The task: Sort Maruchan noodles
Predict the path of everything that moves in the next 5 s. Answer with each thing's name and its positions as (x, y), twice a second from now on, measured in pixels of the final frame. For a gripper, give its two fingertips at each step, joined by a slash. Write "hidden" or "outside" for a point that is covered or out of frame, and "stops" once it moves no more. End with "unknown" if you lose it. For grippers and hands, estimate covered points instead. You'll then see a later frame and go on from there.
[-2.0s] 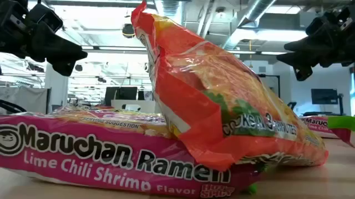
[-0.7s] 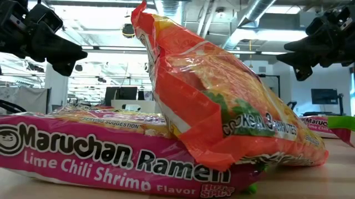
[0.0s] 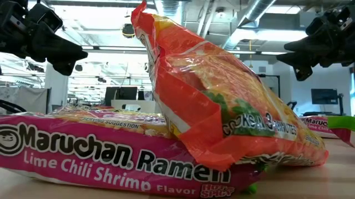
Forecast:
robot's left gripper: (85, 56)/(81, 51) (86, 56)/(82, 51) (87, 58)/(85, 50) (90, 60)/(90, 52) (94, 52)/(94, 44) (93, 14)/(90, 6) outside outside outside (119, 29)/(121, 18) (125, 48)/(126, 39)
robot's right gripper: (284, 49)/(276, 60) (284, 49)/(276, 60) (284, 49)/(276, 60) (284, 49)/(276, 60) (283, 35)/(275, 47) (288, 1)/(279, 16) outside outside outside outside outside

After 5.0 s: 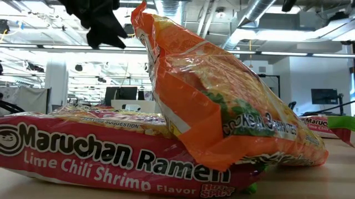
orange ramen packet: (100, 116) (100, 116) (100, 116) (100, 116) (94, 116) (94, 113) (115, 93) (136, 74) (144, 68) (145, 82) (146, 98)
robot's left gripper: (125, 48)/(126, 39) (124, 77)/(123, 71) (121, 103)/(119, 100) (116, 117)/(114, 114) (107, 131)/(105, 127) (108, 125)/(108, 125) (131, 88)/(131, 88) (143, 61)/(143, 61) (142, 59)/(142, 59) (143, 79)/(143, 79) (145, 94)/(145, 94)

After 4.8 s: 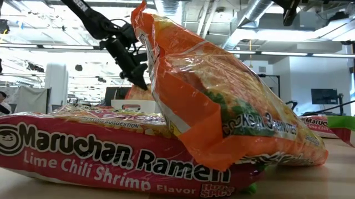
orange ramen packet: (146, 96) (145, 100) (145, 101) (144, 106) (142, 110) stops
robot's left gripper: (146, 89)/(146, 89) (144, 92)/(144, 92) (146, 93)/(146, 93) (144, 94)/(145, 95) (147, 88)/(149, 88) (157, 54)/(160, 52) (165, 27)/(166, 21) (161, 4)/outside (145, 6)/outside (127, 1)/outside (116, 13)/(114, 3)
robot's right gripper: outside outside outside outside outside outside outside outside/(227, 9) (219, 24)/(216, 41) (217, 40)/(213, 59) (217, 78)/(214, 93)

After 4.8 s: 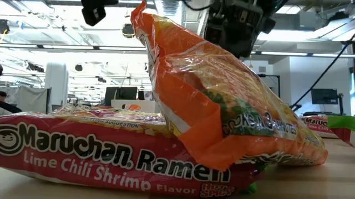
robot's left gripper: (117, 2)/outside (115, 18)/(114, 8) (115, 18)/(114, 8) (115, 18)/(114, 8) (114, 20)/(113, 10) (112, 22)/(111, 13) (111, 23)/(110, 14) (106, 29)/(105, 19) stops
robot's right gripper: (217, 63)/(213, 79) (216, 90)/(213, 104) (218, 97)/(215, 109) (228, 107)/(226, 116) (233, 114)/(233, 115) (222, 84)/(222, 85) (220, 103)/(220, 104) (218, 100)/(219, 106) (218, 104)/(218, 105) (224, 89)/(224, 89) (221, 52)/(221, 52)

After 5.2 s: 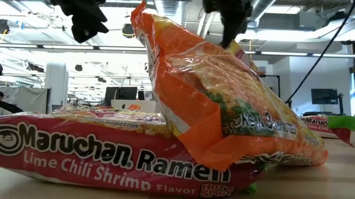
pink and yellow ramen packet: (230, 64) (235, 57) hidden hidden hidden hidden hidden hidden hidden hidden hidden
robot's left gripper: (107, 31)/(106, 22) (116, 33)/(116, 26) (122, 34)/(124, 30) (123, 34)/(126, 30) (121, 36)/(125, 32) (121, 35)/(125, 32) (122, 34)/(125, 31) (125, 17)/(128, 13) (125, 5)/outside (113, 10)/(111, 1) (111, 10)/(109, 1)
robot's right gripper: (225, 48)/(225, 48) (234, 44)/(234, 44) (240, 59)/(240, 59) (235, 78)/(235, 78) (233, 89)/(233, 89) (233, 90)/(235, 89) (231, 78)/(234, 77) (237, 61)/(240, 62) (231, 36)/(234, 44) (263, 12)/(264, 25) outside/(341, 20)

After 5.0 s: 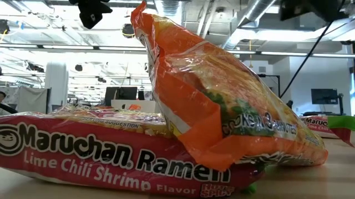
pink ramen packet with green edge: (348, 130) (348, 130) (348, 130) (348, 130) (347, 131) (343, 131) (338, 132) (334, 133) hidden hidden hidden
robot's left gripper: (111, 10)/(109, 1) (113, 16)/(112, 8) (113, 19)/(114, 11) (113, 21)/(115, 12) (110, 25)/(112, 17) (106, 36)/(108, 28) (106, 36)/(108, 29) (107, 35)/(109, 28) (109, 33)/(111, 26) (110, 35)/(111, 28) (117, 32)/(120, 27)
robot's right gripper: outside/(341, 20) outside outside outside outside outside outside outside (286, 76)/(286, 76) (226, 54)/(226, 54) (192, 50)/(192, 50)

